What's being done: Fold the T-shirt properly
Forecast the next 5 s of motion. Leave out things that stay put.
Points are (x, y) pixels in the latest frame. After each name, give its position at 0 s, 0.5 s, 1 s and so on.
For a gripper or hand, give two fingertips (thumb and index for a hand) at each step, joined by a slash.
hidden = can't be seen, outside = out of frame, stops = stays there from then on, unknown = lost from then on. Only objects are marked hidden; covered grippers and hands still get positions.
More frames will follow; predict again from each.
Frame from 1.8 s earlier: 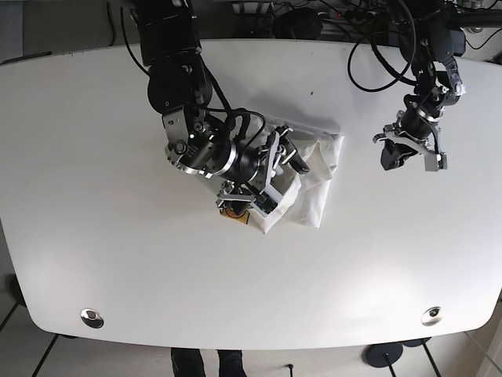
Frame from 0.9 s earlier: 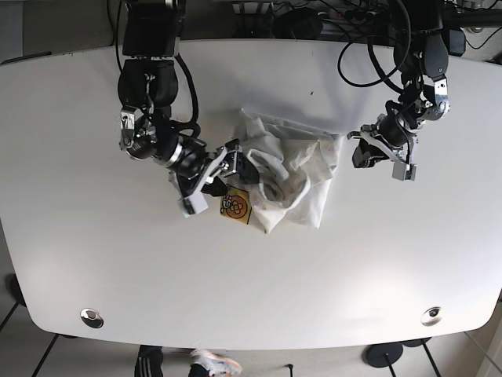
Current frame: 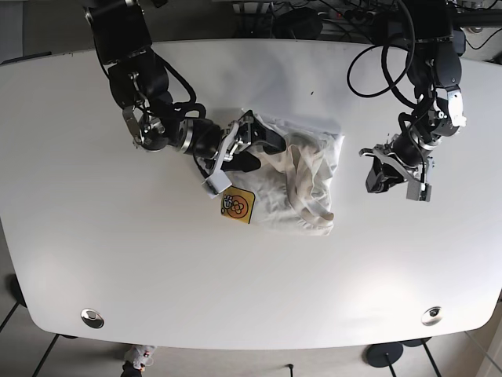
white T-shirt with yellow print: (284, 173) (301, 181) (301, 181) (302, 180) (302, 180) (306, 175) (310, 179) (310, 179) (339, 175) (402, 165) (484, 153)
robot's left gripper: (377, 194)/(374, 193) (406, 206)/(402, 206) (330, 176)/(326, 174) (387, 201)/(384, 201) (362, 180)/(358, 179) (368, 202)/(365, 201) (356, 257)/(352, 256) (342, 198)/(338, 196) (355, 211)/(333, 208) (411, 195)/(393, 192) outside/(493, 148)
robot's right gripper: (282, 156)/(259, 171) (343, 155)/(318, 172) (258, 199)/(250, 203) (251, 188)/(243, 191) (233, 221)/(224, 225) (235, 181)/(227, 185) (260, 144)/(252, 149) (246, 174)/(237, 178) (258, 158)/(249, 164) (233, 178)/(224, 183) (234, 176)/(224, 181)

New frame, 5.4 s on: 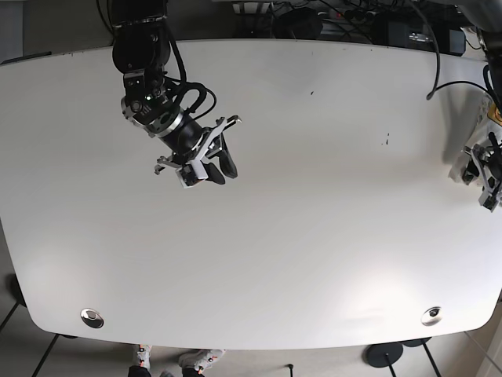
white T-shirt with yellow print: (482, 151) (482, 151) (482, 151) (482, 151) (454, 191) (408, 259) hidden hidden hidden hidden hidden
grey T-shirt: hidden hidden (213, 359) (235, 263) (249, 199) stops
human hand: outside outside outside (371, 312)/(373, 283) (376, 314)/(376, 285) (384, 319)/(382, 290) outside outside outside outside outside
robot's left gripper: (482, 185)/(466, 175) (393, 200)/(372, 190) (350, 123)/(324, 119) (346, 4)/outside (351, 4)/outside (357, 106)/(321, 99) (329, 116)/(297, 105) (311, 122)/(281, 109) (321, 114)/(291, 100) (322, 127)/(290, 112) (347, 136)/(314, 124)
robot's right gripper: (229, 177)/(219, 182) (182, 173)/(172, 176) (165, 137)/(155, 141) (170, 30)/(161, 33) (169, 12)/(160, 14) (172, 81)/(161, 84) (176, 94)/(165, 97) (175, 103)/(165, 106) (231, 181)/(197, 197) (246, 213)/(210, 225) (231, 246)/(229, 247)

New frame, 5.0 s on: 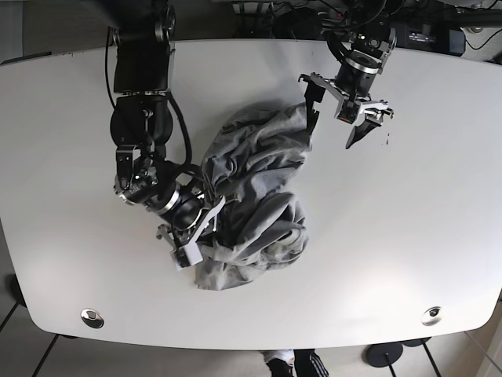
grey T-shirt: (250, 197) (232, 238) (215, 263) (209, 268) (210, 267) (211, 267) (212, 269) (246, 299) (299, 318) (281, 272) (255, 196)
robot's left gripper: (347, 136)/(314, 124) (358, 147)/(324, 140) (353, 175)/(318, 168) (301, 216)/(271, 209) (271, 219)/(241, 210) (285, 220)/(254, 212) (264, 226)/(262, 225) (371, 309)/(369, 309) outside (470, 259)/(469, 259) (440, 132)/(439, 131)
robot's right gripper: (231, 246)/(229, 247) outside outside outside outside outside outside outside outside (87, 299)/(85, 299) (94, 134)/(92, 133)

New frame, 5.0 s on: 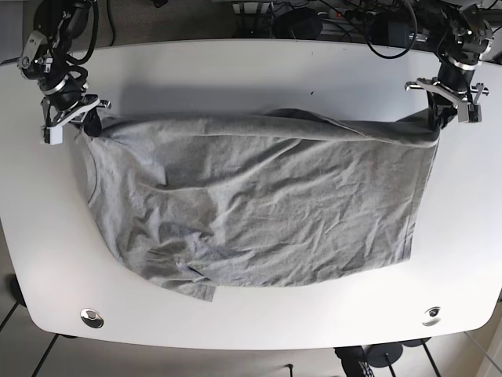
grey T-shirt: (255, 196) (259, 177) (261, 177) (264, 180) (264, 180) (261, 180) (256, 194) (260, 259) (267, 320) (256, 239) (261, 197)
robot's left gripper: (440, 132)/(439, 131) (460, 105)/(458, 105) (458, 110)/(457, 109) (456, 129)/(454, 129) (451, 134)/(449, 134) (459, 132)/(458, 131) (434, 215)/(433, 215) (419, 358)/(417, 357) outside (442, 205)/(441, 204) (456, 123)/(455, 123)
robot's right gripper: (94, 134)/(92, 133) (97, 117)/(95, 116) (114, 141)/(112, 141) (127, 143)/(95, 142) (156, 132)/(127, 132) (138, 113)/(136, 114) (109, 174)/(107, 174) (107, 333)/(105, 333) outside (89, 184)/(87, 184) (99, 106)/(98, 106)

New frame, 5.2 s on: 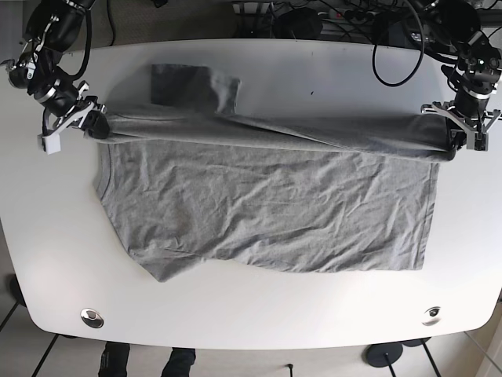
grey T-shirt: (264, 181) (264, 182) (265, 184) (265, 186) (266, 189) (266, 191) (267, 193) (268, 191) (269, 189) (270, 176) (271, 134)
robot's left gripper: (459, 152)/(457, 152) (465, 173)/(446, 170) (457, 160)/(438, 158) (453, 157)/(435, 155) (454, 157)/(435, 155) (453, 148)/(435, 147) (458, 157)/(438, 154) (469, 156)/(449, 156) (456, 137)/(438, 139) (442, 107)/(441, 107) (467, 86)/(451, 85)
robot's right gripper: (101, 134)/(100, 134) (118, 158)/(91, 152) (157, 101)/(130, 98) (202, 91)/(189, 92) (193, 147)/(192, 148) (177, 226)/(176, 226) (142, 188)/(110, 197) (118, 132)/(93, 135) (114, 134)/(111, 134) (108, 113)/(105, 113) (112, 75)/(90, 77)

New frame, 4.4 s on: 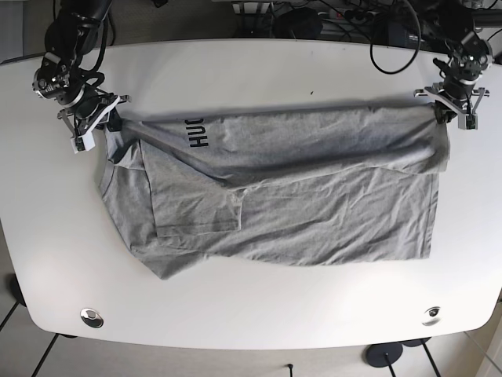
grey T-shirt: (270, 187) (271, 134) (271, 134) (271, 134) (271, 134) (273, 137) (276, 139) (271, 120) (271, 106) stops
robot's left gripper: (444, 123)/(443, 123) (459, 86)/(456, 86) (455, 156)/(434, 154) (448, 201)/(427, 200) (455, 211)/(428, 218) (427, 218)/(419, 220) (424, 226)/(423, 226) (450, 169)/(449, 169) (458, 122)/(448, 121) (442, 139)/(422, 134) (431, 129)/(411, 125)
robot's right gripper: (117, 128)/(113, 129) (106, 76)/(99, 76) (112, 143)/(78, 146) (140, 204)/(111, 208) (140, 202)/(138, 202) (141, 202)/(139, 202) (128, 209)/(126, 210) (98, 173)/(96, 173) (104, 111)/(88, 114) (166, 143)/(138, 153) (169, 145)/(168, 145)

